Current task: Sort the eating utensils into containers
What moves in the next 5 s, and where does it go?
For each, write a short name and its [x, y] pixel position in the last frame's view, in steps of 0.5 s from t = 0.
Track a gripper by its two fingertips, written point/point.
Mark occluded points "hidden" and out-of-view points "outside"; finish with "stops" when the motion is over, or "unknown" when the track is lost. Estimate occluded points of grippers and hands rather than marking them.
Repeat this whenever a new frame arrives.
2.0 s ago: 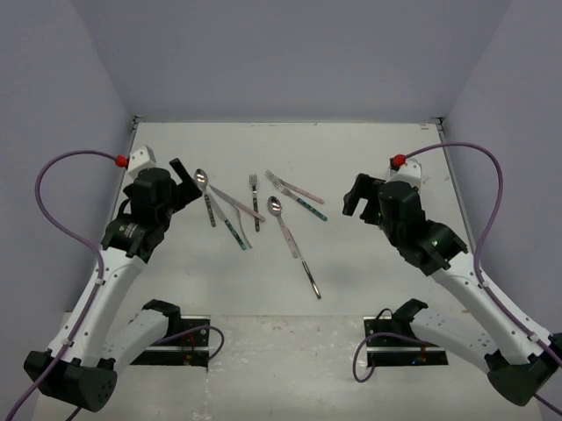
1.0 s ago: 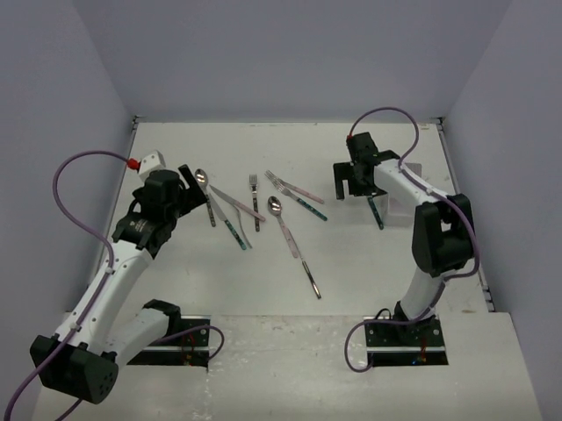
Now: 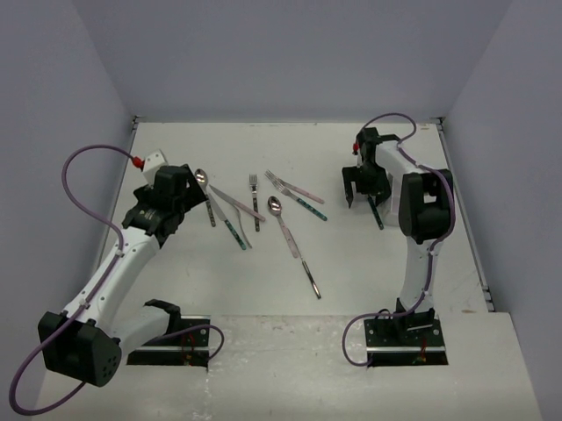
teal-handled spoon: [371, 200] [366, 201] [364, 201] [361, 202] [362, 198] [364, 163] [374, 133] [414, 132] [400, 151] hidden hidden
robot's left gripper: [165, 206]/[194, 191] [156, 202]/[185, 186] [153, 202]/[182, 185] [144, 201]/[174, 182] [142, 202]/[172, 182] [143, 202]/[173, 182] [146, 201]/[176, 182] [147, 202]/[177, 183] [149, 202]/[179, 183] [153, 203]/[182, 184] [160, 203]/[189, 186]
robot's right gripper: [351, 206]/[376, 205] [355, 211]/[372, 210] [358, 215]/[369, 214] [363, 216]/[365, 216] [364, 217]/[366, 217] [358, 194]/[360, 193] [375, 143]/[377, 143] [412, 147]/[415, 146] [399, 172]/[401, 172] [394, 160]/[427, 155] [335, 159]/[365, 145]

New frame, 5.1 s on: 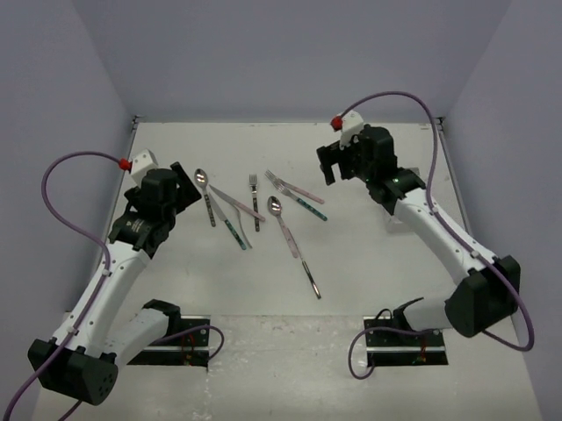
teal-handled fork: [300, 201] [300, 201] [300, 201] [295, 202] [297, 178] [378, 148] [412, 159] [401, 175] [397, 179] [396, 196] [392, 201]
pink-handled fork: [295, 188] [295, 188] [295, 188] [311, 177] stops
robot's left gripper: [161, 204]/[190, 187] [163, 208]/[193, 192] [163, 210]/[192, 193] [160, 210]/[189, 193] [161, 212]/[190, 195] [168, 210]/[197, 195] stops
robot's right gripper: [322, 166]/[351, 151] [302, 208]/[328, 199] [299, 215]/[318, 208] [295, 206]/[297, 205] [299, 183]/[300, 182] [378, 155]/[379, 154] [411, 165]/[413, 165] [398, 181]/[400, 180] [398, 171]/[401, 169] [392, 187]/[398, 182] [392, 162]/[418, 140]

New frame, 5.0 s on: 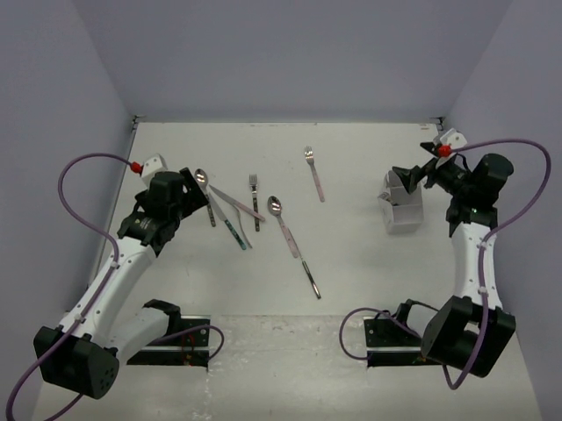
pink-handled fork: [314, 175] [314, 175] [314, 175] [314, 175] [317, 175] [322, 174] [374, 143] [404, 146] [398, 157] [397, 175] [395, 183]
robot's left gripper: [171, 209]/[199, 194] [171, 209]/[199, 194] [170, 209]/[199, 194] [171, 210]/[200, 196] [169, 209]/[199, 195] [166, 207]/[195, 192] [165, 210]/[195, 195] [158, 212]/[187, 195] [149, 215]/[177, 197] [148, 222]/[176, 202] [149, 223]/[176, 203]
robot's right gripper: [393, 166]/[419, 144] [325, 151]/[349, 134] [309, 166]/[336, 166] [312, 182]/[334, 181] [320, 184]/[321, 184] [322, 182]/[323, 182] [373, 145]/[374, 144] [407, 151]/[407, 149] [397, 172]/[397, 171] [401, 184]/[401, 183] [401, 187]/[402, 186]

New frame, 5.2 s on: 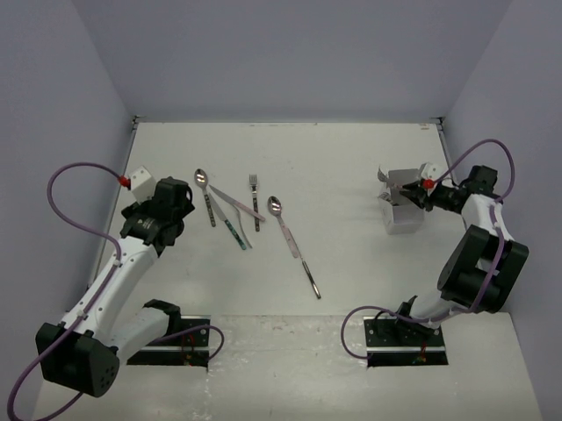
pink-handled fork: [394, 185] [395, 200] [394, 201] [394, 201] hidden [394, 201] [394, 201] hidden hidden [394, 201] [394, 201]
steel knife with dark shiny handle: [304, 263] [304, 263] [304, 263] [304, 263] [304, 263] [304, 263] [306, 257] [318, 215] [351, 156] [388, 128] [392, 160]
robot's left gripper: [149, 224]/[177, 204] [149, 224]/[177, 204] [143, 211]/[172, 190] [151, 215]/[181, 197] [158, 224]/[187, 207] [162, 225]/[192, 209] [162, 225]/[192, 209] [161, 224]/[190, 208] [162, 223]/[192, 207] [161, 221]/[191, 205] [161, 219]/[190, 203]
robot's right gripper: [400, 191]/[403, 187] [398, 190]/[415, 163] [369, 155]/[385, 124] [318, 126]/[346, 115] [307, 241]/[335, 230] [300, 271]/[324, 257] [309, 264]/[309, 263] [311, 219]/[312, 219] [352, 158]/[353, 157] [393, 135]/[394, 134] [405, 182]/[405, 181]

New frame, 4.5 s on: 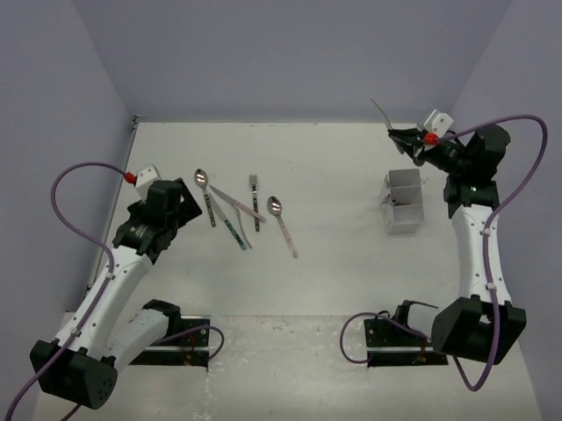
steel knife with dark shiny handle: [388, 125] [392, 157] [396, 190] [397, 213] [394, 222] [394, 222] [394, 222] hidden hidden hidden [394, 222]
pink-handled spoon: [284, 227] [284, 227] [284, 227] [284, 227] [284, 227] [284, 227] [284, 227] [284, 227] [284, 226] [290, 202] [318, 150]
robot's left gripper: [161, 221]/[191, 205] [162, 219]/[190, 203] [163, 222]/[192, 207] [163, 219]/[191, 203] [161, 214]/[190, 197] [172, 216]/[201, 199] [188, 224]/[216, 210] [198, 224]/[227, 213] stops
robot's right gripper: [391, 132]/[392, 131] [406, 179]/[406, 179] [397, 207]/[398, 206] [398, 216]/[408, 199] [394, 199]/[411, 169] [334, 130]/[355, 98] [288, 177]/[313, 163] [279, 228]/[302, 213] [282, 231]/[300, 221] [284, 225]/[285, 225] [328, 131]/[329, 130]

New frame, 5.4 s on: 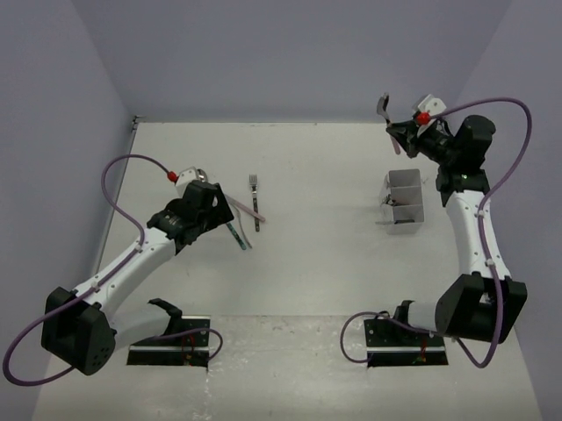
pink-handled spoon: [389, 124] [393, 150] [393, 169] [392, 176] [392, 177] hidden hidden hidden hidden hidden [392, 177]
dark-handled spoon: [206, 197] [206, 197] [206, 197] [206, 197] [206, 197] [206, 197] [206, 197] [205, 197] [205, 191] [240, 173] [269, 176]
robot's left gripper: [198, 224]/[227, 212] [201, 213]/[230, 201] [200, 217]/[229, 205] [200, 219]/[228, 206] [194, 220]/[223, 206] [179, 222]/[206, 207] [189, 218]/[212, 210] [192, 212]/[209, 207] [201, 206]/[201, 206] [250, 185]/[250, 185] [272, 190]/[273, 190]
robot's right gripper: [388, 126]/[389, 125] [394, 152]/[395, 151] [394, 168]/[395, 166] [389, 175]/[406, 151] [351, 136]/[375, 108] [301, 164]/[324, 148] [305, 169]/[330, 157] [306, 170]/[332, 159] [304, 171]/[329, 162] [277, 180]/[297, 176] [269, 176]/[288, 180]

